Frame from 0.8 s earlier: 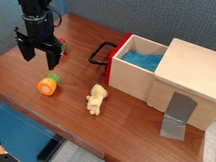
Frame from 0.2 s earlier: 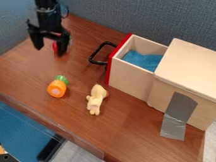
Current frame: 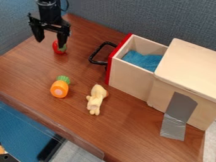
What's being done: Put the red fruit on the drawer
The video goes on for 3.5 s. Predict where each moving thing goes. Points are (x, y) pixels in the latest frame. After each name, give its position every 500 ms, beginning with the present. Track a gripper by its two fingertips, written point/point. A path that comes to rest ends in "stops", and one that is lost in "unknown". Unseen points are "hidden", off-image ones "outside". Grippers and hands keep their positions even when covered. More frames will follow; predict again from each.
red toy strawberry: (60, 47) (58, 46) (56, 45) (56, 42) (55, 39) (76, 21) (106, 30) (136, 39)
orange toy carrot: (60, 87) (56, 86) (53, 86) (53, 86) (54, 86) (54, 86) (53, 86) (52, 86)
black robot gripper: (40, 42)/(61, 48) (42, 41)/(62, 46) (44, 41)/(63, 45) (45, 42)/(64, 46) (46, 44)/(64, 47) (66, 27)/(86, 31) (96, 35)/(115, 40) (125, 43)/(144, 50)

